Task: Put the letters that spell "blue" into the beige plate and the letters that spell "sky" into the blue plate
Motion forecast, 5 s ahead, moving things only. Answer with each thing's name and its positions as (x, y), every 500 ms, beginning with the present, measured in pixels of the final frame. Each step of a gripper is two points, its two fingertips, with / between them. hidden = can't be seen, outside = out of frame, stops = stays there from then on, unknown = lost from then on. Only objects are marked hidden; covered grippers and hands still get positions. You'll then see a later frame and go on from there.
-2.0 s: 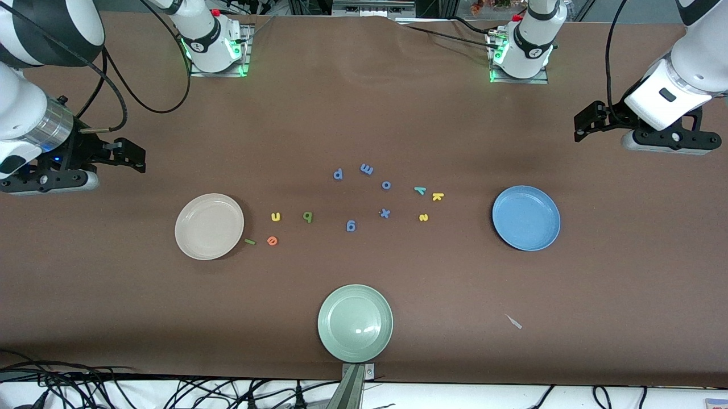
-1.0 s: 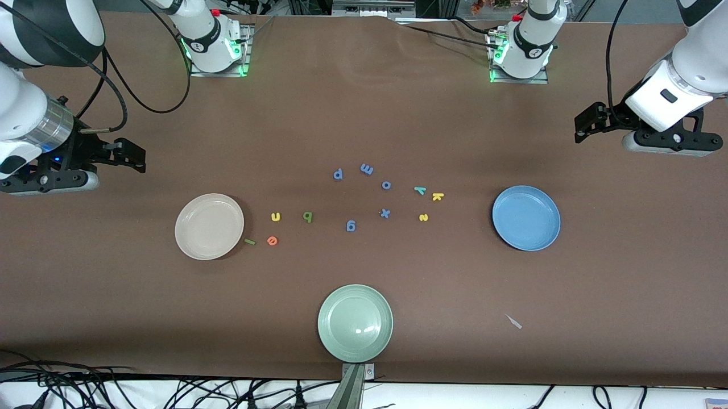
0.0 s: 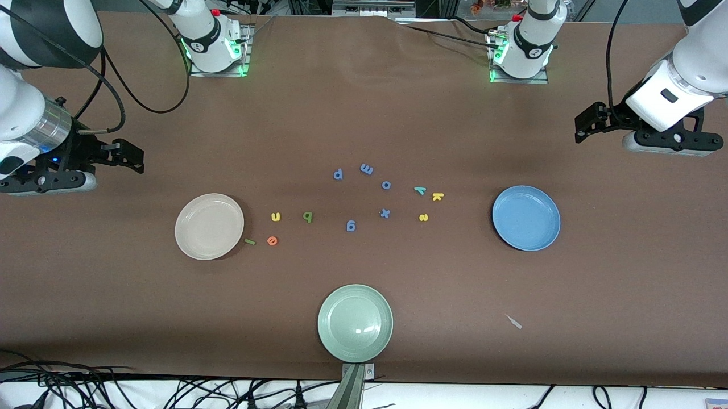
robot's left gripper: (577, 138)/(621, 142) (577, 138)/(621, 142) (577, 138)/(621, 142) (578, 139)/(622, 142) (545, 150)/(586, 155) (494, 179)/(530, 188) (439, 204)/(470, 207) (420, 215)/(450, 216) (411, 216)/(439, 215) (420, 217)/(433, 217) (422, 220)/(431, 219)
robot's right gripper: (96, 173)/(141, 170) (96, 173)/(141, 170) (97, 173)/(141, 170) (98, 174)/(143, 170) (97, 174)/(141, 170) (112, 177)/(155, 172) (166, 192)/(204, 187) (257, 211)/(291, 207) (266, 226)/(296, 222) (261, 223)/(288, 221) (266, 222)/(286, 220)

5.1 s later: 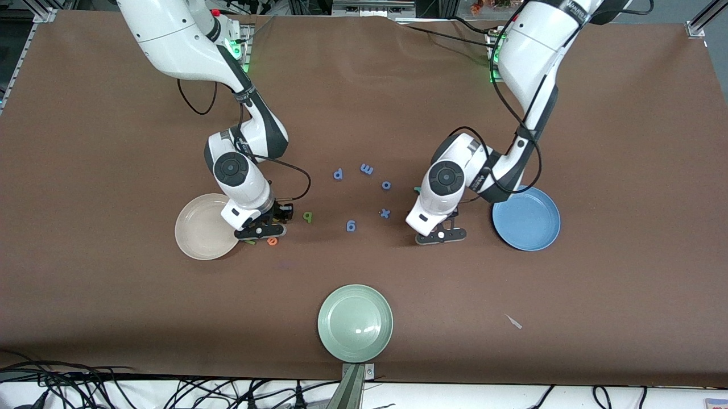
robot's left gripper: (424, 220)/(433, 219) (487, 222)/(497, 223) (522, 211)/(532, 213) (482, 204)/(512, 214) (459, 188)/(481, 210) (450, 185)/(461, 213) (435, 181)/(439, 208) (433, 188)/(435, 204) (440, 191)/(441, 198) (485, 200)/(487, 208) (507, 201)/(511, 217)
robot's right gripper: (268, 222)/(284, 221) (272, 219)/(279, 218) (269, 218)/(282, 217) (270, 215)/(290, 213) (274, 215)/(288, 213) (272, 217)/(280, 216) (219, 227)/(227, 224) (224, 225)/(243, 220) (262, 233)/(281, 229) (265, 238)/(283, 235) (266, 240)/(283, 237)

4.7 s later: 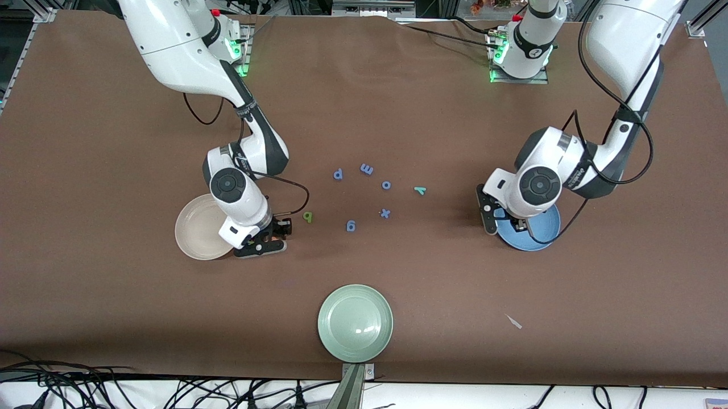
robot's left gripper: (506, 205)/(509, 213) (499, 194)/(507, 220) (448, 177)/(466, 202) (417, 187)/(440, 203) (401, 178)/(426, 187) (406, 180)/(424, 187) (413, 185)/(417, 186) (411, 187)/(413, 188) (412, 192)/(413, 192) (406, 197)/(421, 203) (398, 190)/(417, 198)
robot's right gripper: (265, 240)/(284, 237) (269, 240)/(281, 238) (261, 242)/(271, 240) (210, 230)/(221, 226) (223, 233)/(246, 225) (251, 239)/(271, 225) (248, 250)/(263, 231) (245, 249)/(258, 230) (248, 246)/(256, 234) (251, 242)/(253, 239) (229, 244)/(232, 241)

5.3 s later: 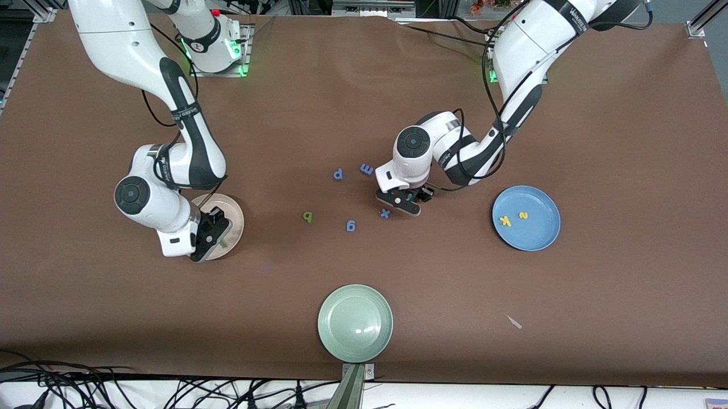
green letter b: (307, 216) (307, 216) (307, 216) (307, 216) hidden hidden hidden (227, 211) stops
robot's left gripper: (400, 191)/(416, 198) (408, 197)/(413, 199) (442, 209)/(445, 211) (489, 211)/(492, 212) (520, 208)/(531, 215) (511, 198)/(544, 214) (558, 198)/(600, 213) (577, 176)/(623, 182) (586, 156)/(630, 158) stops
robot's right gripper: (216, 240)/(222, 234) (235, 228)/(253, 219) (291, 216)/(311, 213) (300, 218)/(313, 216) (302, 217)/(311, 216) (247, 222)/(257, 218) (210, 217)/(227, 210) (185, 218)/(220, 206) (161, 183)/(199, 172) (116, 155)/(158, 146) (101, 149)/(145, 140)

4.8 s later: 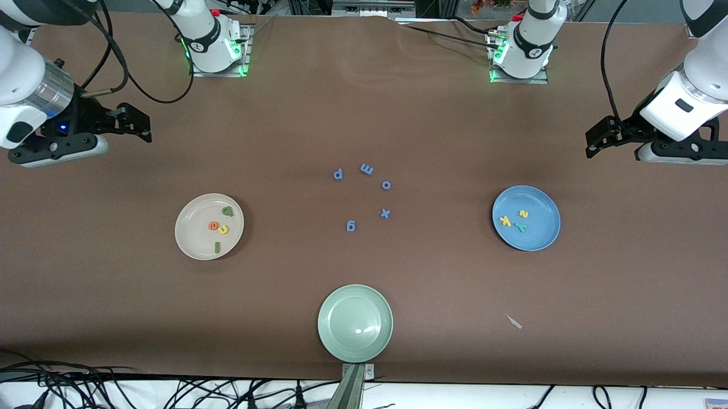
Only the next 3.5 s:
robot's right gripper: (104, 149)/(148, 139) (98, 150)/(143, 141) (87, 155)/(134, 146) (81, 159)/(128, 151) stops

